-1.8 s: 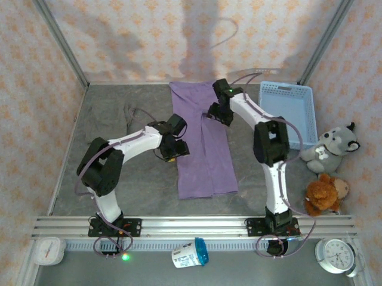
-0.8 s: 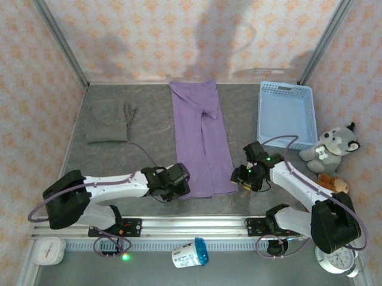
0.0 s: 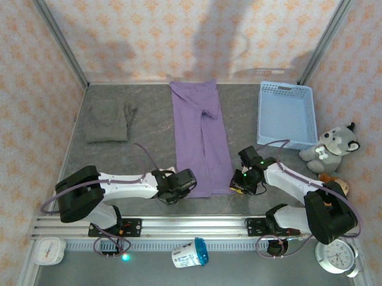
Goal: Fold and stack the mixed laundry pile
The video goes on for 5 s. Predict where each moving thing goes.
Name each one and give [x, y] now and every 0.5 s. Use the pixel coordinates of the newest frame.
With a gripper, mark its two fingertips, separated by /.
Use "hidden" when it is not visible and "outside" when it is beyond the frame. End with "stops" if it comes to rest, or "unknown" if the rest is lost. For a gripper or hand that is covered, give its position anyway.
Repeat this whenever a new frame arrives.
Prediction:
purple shirt: [202, 141] [200, 136] [198, 123] [198, 121] [198, 119] [198, 117] [198, 119] [197, 128] [196, 133] [196, 135] [192, 140]
robot's left gripper: [181, 193]/[183, 192] [184, 178]/[184, 178] [176, 147]/[176, 147] [179, 124]/[179, 124] [174, 121]/[184, 115] [183, 140]/[188, 138] [182, 145]/[184, 144] [174, 163]/[176, 163] [179, 150]/[180, 150] [175, 159]/[176, 159] [166, 164]/[174, 161]
robot's right gripper: [232, 188]/[235, 189] [228, 172]/[228, 172] [226, 143]/[226, 143] [218, 118]/[218, 118] [218, 107]/[227, 112] [214, 137]/[217, 139] [215, 141]/[216, 142] [217, 161]/[219, 162] [197, 153]/[198, 154] [207, 164]/[209, 164] [214, 160]/[226, 164]

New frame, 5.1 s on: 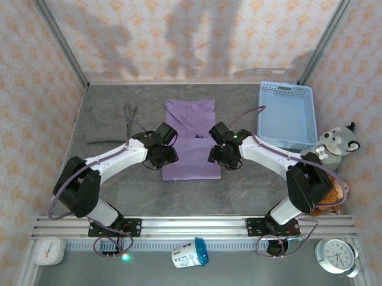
purple shirt: [191, 141] [191, 141] [191, 141] [191, 141] [192, 142] [193, 143] [194, 144] [195, 142] [197, 135] [197, 132] [196, 131]
robot's left gripper: [165, 163]/[174, 159] [155, 180]/[164, 175] [158, 182]/[165, 178] [160, 180]/[166, 177] [167, 176]/[167, 176] [169, 177]/[169, 177] [168, 188]/[168, 188] [164, 157]/[164, 157] [172, 129]/[172, 129] [173, 106]/[184, 98] [167, 106]/[184, 96]
robot's right gripper: [214, 161]/[226, 165] [214, 172]/[222, 176] [215, 174]/[217, 175] [216, 174]/[216, 174] [216, 174]/[216, 174] [217, 175]/[217, 175] [220, 187]/[220, 187] [220, 158]/[220, 158] [223, 133]/[223, 133] [213, 97]/[224, 107] [216, 95]/[228, 103]

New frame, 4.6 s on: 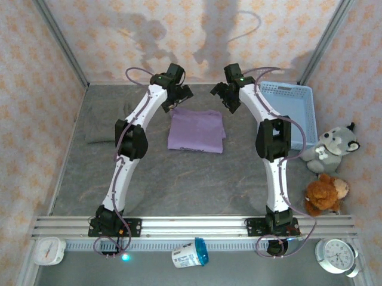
purple shirt: [196, 131] [196, 131] [196, 131] [199, 132] [203, 133] [206, 135] [207, 134] [207, 132] [205, 135] [202, 141] [199, 147]
robot's left gripper: [171, 107]/[187, 97] [166, 109]/[182, 100] [168, 147]/[178, 142] [170, 152]/[178, 148] [165, 140]/[178, 136] [174, 152]/[187, 148] [171, 152]/[184, 148] [172, 126]/[182, 123] [173, 136]/[183, 134] [163, 134]/[173, 131] [168, 129]/[171, 128]
robot's right gripper: [214, 95]/[227, 107] [218, 103]/[226, 108] [213, 136]/[219, 138] [215, 148]/[219, 149] [212, 143]/[227, 150] [217, 150]/[227, 158] [217, 149]/[217, 149] [220, 131]/[225, 134] [221, 128]/[231, 130] [216, 153]/[225, 157] [212, 124]/[220, 128]

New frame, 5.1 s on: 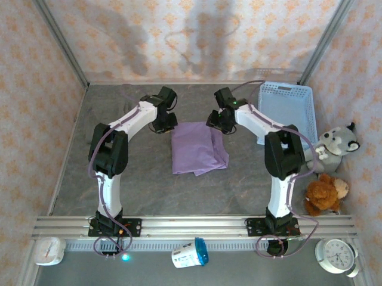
purple shirt: [198, 148] [198, 148] [198, 148] [199, 148] [204, 146] [209, 145] [208, 145] [208, 145] [210, 146] stops
robot's left gripper: [169, 129]/[169, 129] [168, 162]/[168, 162] [177, 175]/[177, 175] [180, 168]/[180, 168] [179, 167]/[179, 167] [181, 164]/[181, 164] [182, 135]/[182, 135] [196, 129]/[196, 129] [195, 135]/[195, 135] [197, 137]/[198, 137] [196, 143]/[198, 143]
robot's right gripper: [210, 125]/[218, 129] [206, 127]/[212, 129] [207, 129]/[207, 129] [207, 128]/[207, 128] [219, 119]/[219, 119] [227, 130]/[231, 132] [228, 137]/[236, 141] [221, 164]/[229, 169] [228, 161]/[228, 161] [229, 168]/[236, 172] [229, 139]/[231, 140]

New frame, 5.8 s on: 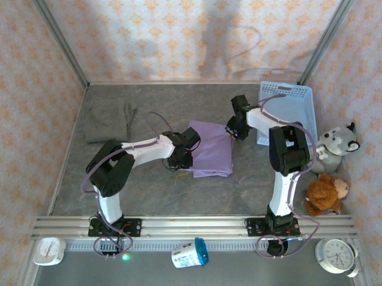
purple shirt: [209, 150] [209, 150] [207, 151] [204, 153] [201, 154] [202, 153] [203, 152] [188, 145] [161, 133] [130, 113] [131, 103]
robot's left gripper: [182, 166]/[185, 166] [185, 163]/[187, 163] [175, 151]/[177, 151] [174, 130]/[188, 130] [164, 157]/[178, 150] [171, 160]/[183, 155] [184, 153]/[184, 152] [174, 137]/[174, 137] [149, 115]/[149, 115] [129, 92]/[129, 92] [117, 88]/[118, 88]
robot's right gripper: [231, 134]/[233, 136] [224, 120]/[226, 121] [234, 147]/[236, 148] [228, 152]/[237, 160] [225, 145]/[245, 154] [226, 146]/[247, 154] [230, 147]/[250, 155] [229, 145]/[249, 154] [225, 139]/[244, 149] [214, 134]/[234, 142] [211, 129]/[231, 137]

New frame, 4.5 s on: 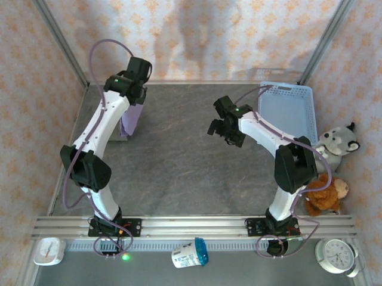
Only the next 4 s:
purple shirt: [130, 113] [131, 103] [107, 119] stops
robot's left gripper: [129, 92]/[129, 92] [118, 88]/[118, 88] [74, 119]/[95, 113] [79, 117]/[101, 108] [103, 129]/[125, 122] [111, 135]/[132, 133] [109, 138]/[130, 134] [111, 136]/[132, 132] [111, 136]/[132, 132]
robot's right gripper: [214, 134]/[234, 142] [211, 129]/[231, 137] [211, 127]/[230, 134] [223, 130]/[243, 133] [244, 132]/[265, 132] [255, 125]/[276, 128] [262, 125]/[282, 131] stops

